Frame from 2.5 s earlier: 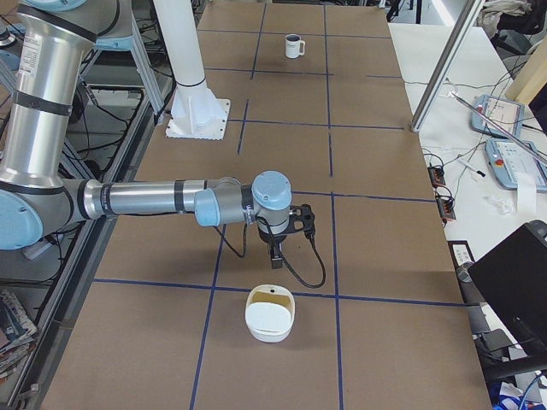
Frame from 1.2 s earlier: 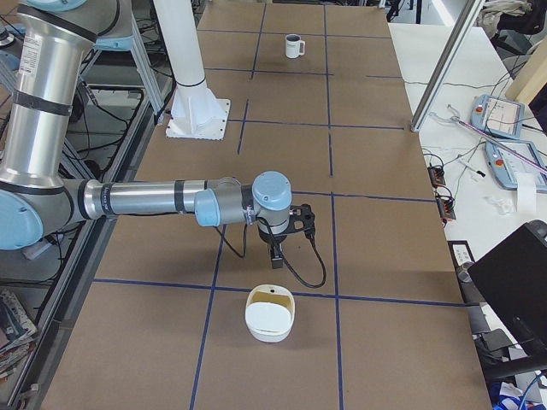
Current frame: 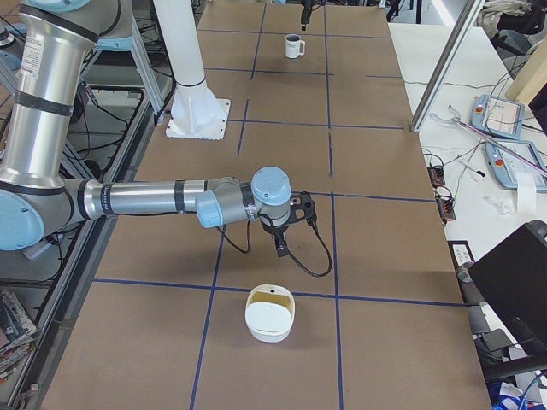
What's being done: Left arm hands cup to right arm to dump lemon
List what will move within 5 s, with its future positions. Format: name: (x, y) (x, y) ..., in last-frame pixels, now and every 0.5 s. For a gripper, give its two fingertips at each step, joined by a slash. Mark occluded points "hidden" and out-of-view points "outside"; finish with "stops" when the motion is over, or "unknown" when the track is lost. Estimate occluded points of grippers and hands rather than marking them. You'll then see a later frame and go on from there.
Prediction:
white mug: (294, 46) (294, 46) (294, 46) (296, 47) (306, 50) (315, 53) (313, 65) (310, 78) (309, 80) stops
robot's left gripper: (307, 27)/(303, 33) (299, 32)/(294, 38) (293, 40)/(290, 46) (295, 43)/(295, 44) (306, 42)/(306, 43) (311, 47)/(311, 47) (303, 61)/(304, 61) (305, 71)/(305, 71) (305, 78)/(306, 78) (302, 77)/(302, 77) (299, 76)/(300, 76)
robot's right gripper: (274, 223)/(281, 250) (274, 222)/(281, 249) (273, 223)/(280, 249) (274, 218)/(282, 244) (301, 177)/(309, 199) (311, 128)/(320, 144) (302, 102)/(311, 115) (297, 82)/(308, 94) (292, 78)/(304, 90) stops

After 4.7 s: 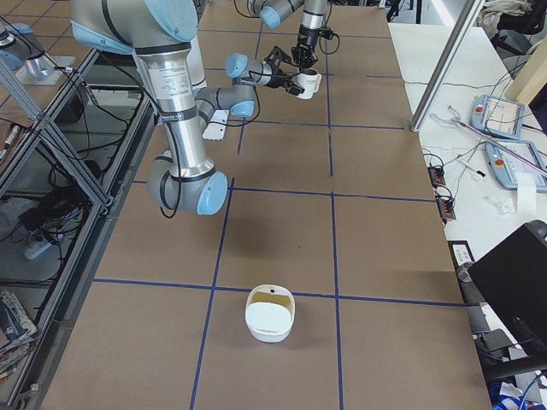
white mug: (308, 84) (306, 83) (304, 81) (302, 80) (301, 80) (301, 83) (302, 92) (306, 128) (311, 163) (311, 200) (302, 239)
yellow-green lemon: hidden hidden hidden hidden hidden hidden hidden hidden hidden (308, 200) (299, 236)
robot's left gripper: (301, 77)/(302, 77) (299, 76)/(300, 76) (298, 75)/(298, 75) (295, 73)/(296, 74) (293, 75)/(294, 75) (288, 66)/(300, 72) (301, 53)/(316, 58) (306, 50)/(322, 54) stops
robot's right gripper: (292, 80)/(304, 91) (292, 80)/(304, 92) (293, 82)/(304, 93) (293, 83)/(305, 95) (294, 85)/(304, 95) (295, 87)/(305, 96) (294, 96)/(304, 106) (301, 116)/(308, 130) (312, 149)/(313, 169) (315, 195)/(309, 221) (308, 225)/(297, 248)

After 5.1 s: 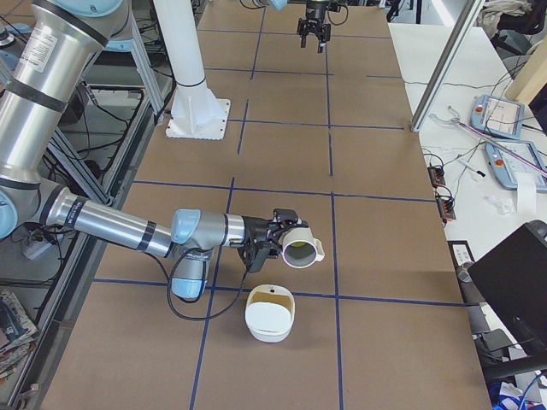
white mug: (300, 247) (288, 261) (277, 275) (272, 280) (281, 274) (294, 254) (308, 223) (318, 180) (328, 138) (333, 104) (321, 97)
robot's right gripper: (308, 227)/(296, 247) (305, 241)/(290, 246) (290, 266)/(277, 259) (287, 274)/(275, 260) (296, 270)/(284, 255) (301, 252)/(288, 238) (327, 206)/(312, 205) (350, 144)/(334, 161) (349, 120)/(343, 144) (326, 100)/(328, 117) (310, 91)/(312, 103)

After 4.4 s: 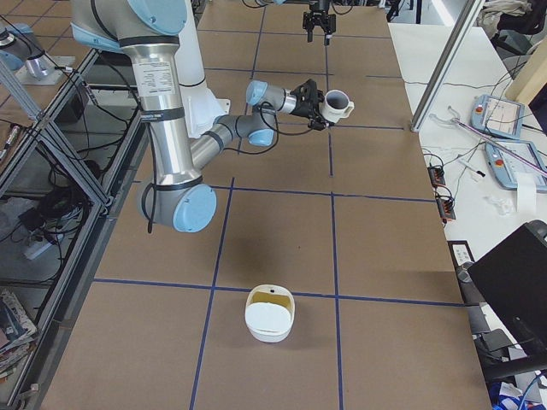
white mug: (336, 106) (324, 99) (312, 91) (301, 85) (301, 85) (300, 83) (298, 82) (297, 82) (298, 72) (302, 55) (305, 44)
robot's left gripper: (312, 43)/(328, 45) (310, 46)/(324, 50) (302, 53)/(313, 58) (297, 61)/(306, 67) (293, 69)/(299, 74) (293, 69)/(298, 74) (294, 71)/(297, 73) (295, 71)/(295, 71) (295, 63)/(295, 63) (301, 44)/(301, 44) (305, 34)/(305, 34)
robot's right gripper: (333, 105)/(334, 125) (312, 92)/(315, 105) (304, 91)/(307, 100) (300, 91)/(304, 99) (300, 90)/(303, 98) (299, 89)/(302, 97) (297, 88)/(301, 97) (292, 88)/(296, 98) (290, 90)/(294, 100) (295, 90)/(299, 100) (316, 107)/(321, 119)

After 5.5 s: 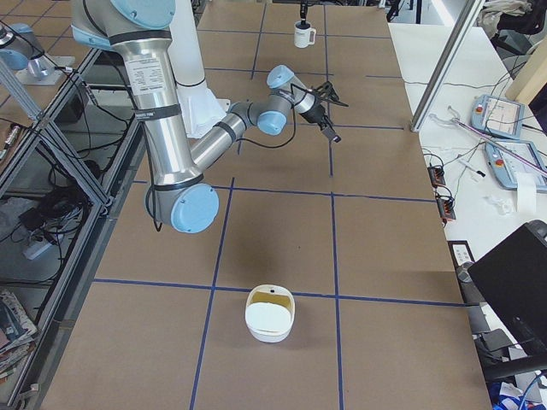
robot's left gripper: (303, 27)/(303, 27) (301, 32)/(301, 33) (303, 36)/(303, 36) (304, 36)/(304, 38) (307, 22)/(307, 28) outside/(308, 2) outside stops
robot's right gripper: (333, 128)/(340, 143) (334, 150)/(341, 167) (325, 163)/(331, 182) (321, 164)/(325, 184) (316, 175)/(318, 196) (300, 200)/(298, 224) (257, 238)/(256, 266) (252, 242)/(251, 270) (262, 240)/(263, 268) stops

